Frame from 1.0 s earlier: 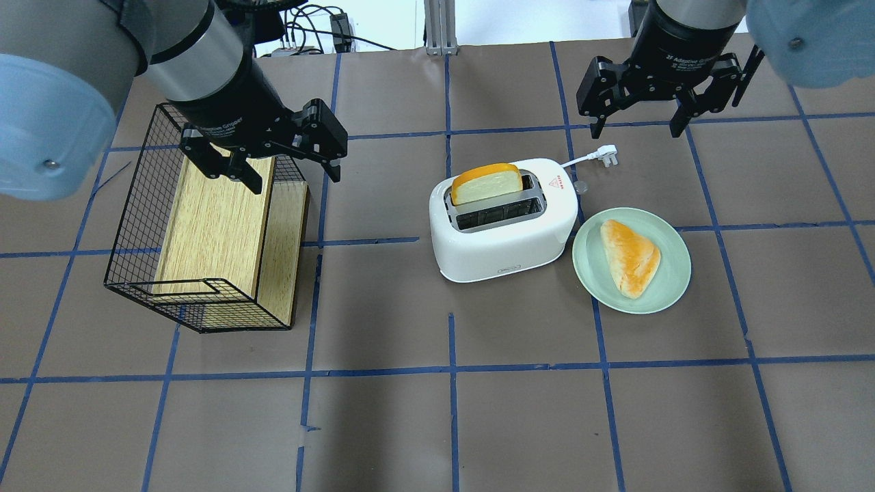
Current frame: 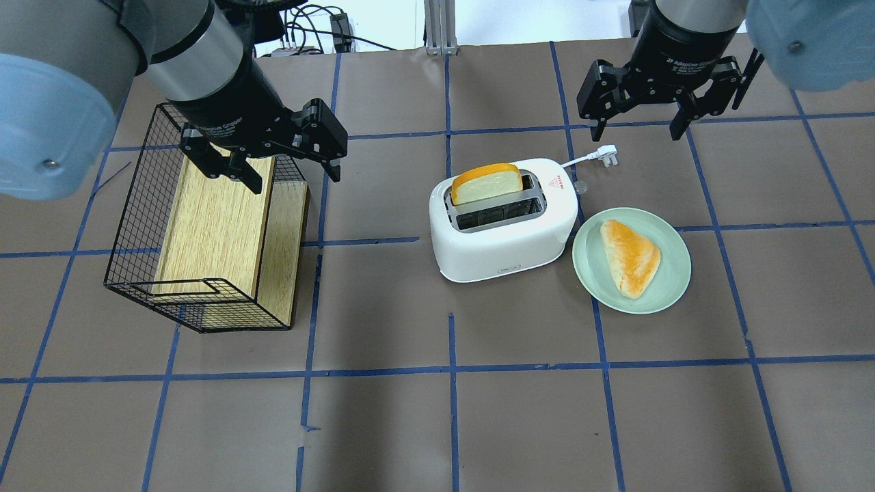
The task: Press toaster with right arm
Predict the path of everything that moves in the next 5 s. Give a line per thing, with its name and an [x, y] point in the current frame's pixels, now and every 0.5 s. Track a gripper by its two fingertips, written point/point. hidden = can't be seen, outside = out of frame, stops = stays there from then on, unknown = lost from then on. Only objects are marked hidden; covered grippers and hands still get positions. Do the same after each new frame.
right gripper: [596, 138]/[675, 137] [606, 138]/[660, 137] [616, 139]/[645, 137] [626, 139]/[630, 137] [609, 161]/[612, 157] [600, 182]/[600, 177] [593, 185]/[593, 179] [587, 188]/[587, 183] [582, 194]/[582, 189] stops

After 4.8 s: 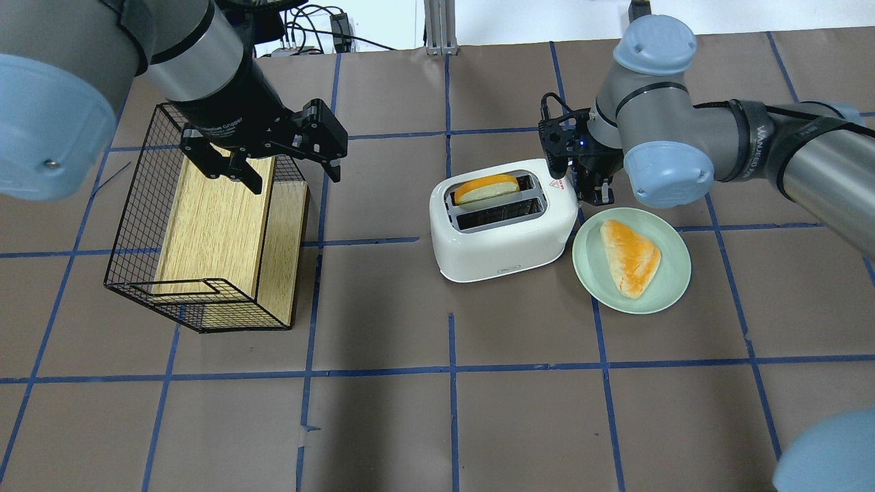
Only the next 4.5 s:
right gripper: [581, 200]/[581, 194] [581, 201]/[581, 195] [581, 201]/[581, 195] [584, 180]/[584, 175] [597, 168]/[598, 163] [609, 153]/[611, 149] [611, 123]/[615, 120] [599, 120]/[642, 113] [591, 119]/[669, 110] [592, 118]/[673, 111]

